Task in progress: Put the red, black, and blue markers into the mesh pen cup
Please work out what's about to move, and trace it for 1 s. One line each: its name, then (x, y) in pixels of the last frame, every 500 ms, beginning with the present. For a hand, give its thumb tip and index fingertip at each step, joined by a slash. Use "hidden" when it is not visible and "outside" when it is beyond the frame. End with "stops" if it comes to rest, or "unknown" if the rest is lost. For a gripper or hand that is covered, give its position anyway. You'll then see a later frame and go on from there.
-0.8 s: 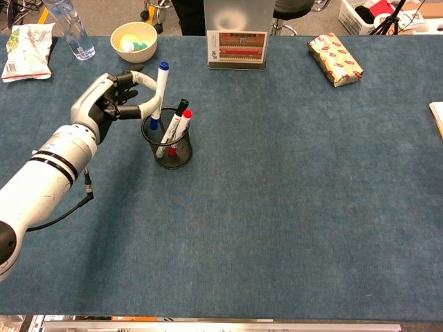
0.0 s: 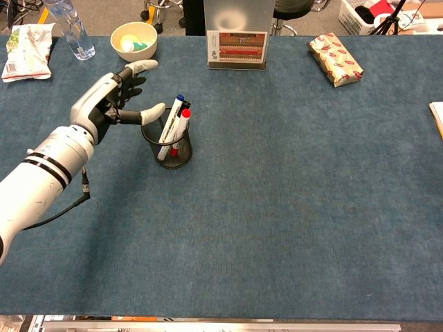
five-fingered robot hand: (164, 106)/(156, 64) (118, 91)/(123, 71) (28, 95)/(35, 77)

